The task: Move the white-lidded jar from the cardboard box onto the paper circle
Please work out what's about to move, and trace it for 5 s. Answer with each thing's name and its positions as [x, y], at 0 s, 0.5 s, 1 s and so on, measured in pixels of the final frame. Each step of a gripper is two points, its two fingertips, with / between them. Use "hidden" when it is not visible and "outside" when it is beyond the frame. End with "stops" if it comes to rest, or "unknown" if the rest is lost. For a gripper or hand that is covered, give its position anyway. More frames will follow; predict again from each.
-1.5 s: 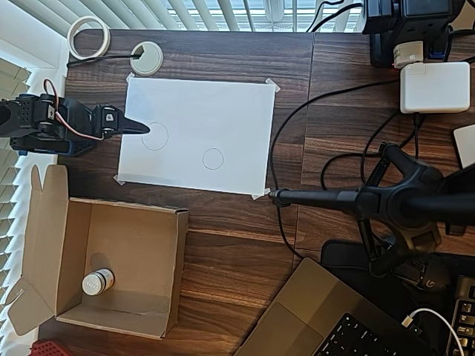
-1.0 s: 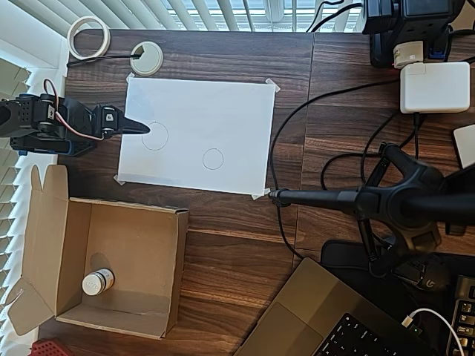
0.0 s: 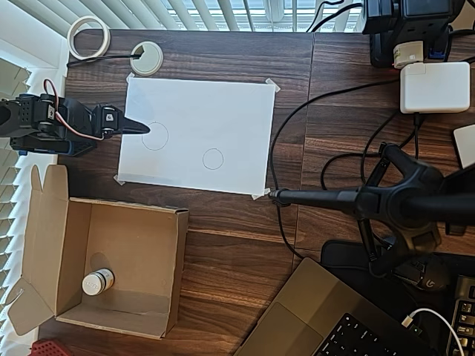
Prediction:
gripper: [150, 132]/[150, 132] [150, 132]/[150, 132] [150, 131]/[150, 131] [149, 137]/[157, 123] [134, 175]/[148, 156] [89, 256]/[115, 243] [89, 293]/[115, 283] [83, 306]/[109, 296] [85, 306]/[113, 293] [84, 302]/[112, 288] [88, 299]/[115, 286]

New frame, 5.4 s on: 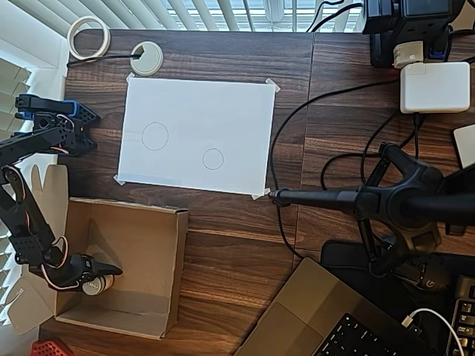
white-lidded jar: [98, 282] [101, 281] [103, 286] [106, 290] [109, 299] [141, 280] [183, 198] [199, 165] [206, 155] stops
gripper: [94, 291]/[120, 278] [99, 290]/[119, 279] [100, 291]/[117, 283] [105, 292]/[122, 285] [102, 308]/[121, 301] [145, 301]/[164, 285] [195, 211]/[205, 190] [202, 172]/[207, 152] [215, 171]/[219, 152] stops

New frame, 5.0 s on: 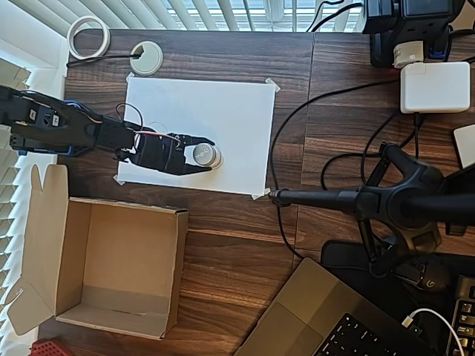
gripper: [213, 168]/[216, 149] [214, 168]/[216, 150] [214, 170]/[217, 151] [214, 170]/[219, 141] [217, 166]/[226, 132] [188, 137]/[192, 109] [162, 133]/[166, 124] [149, 135]/[150, 134] [141, 134]/[141, 134] stops

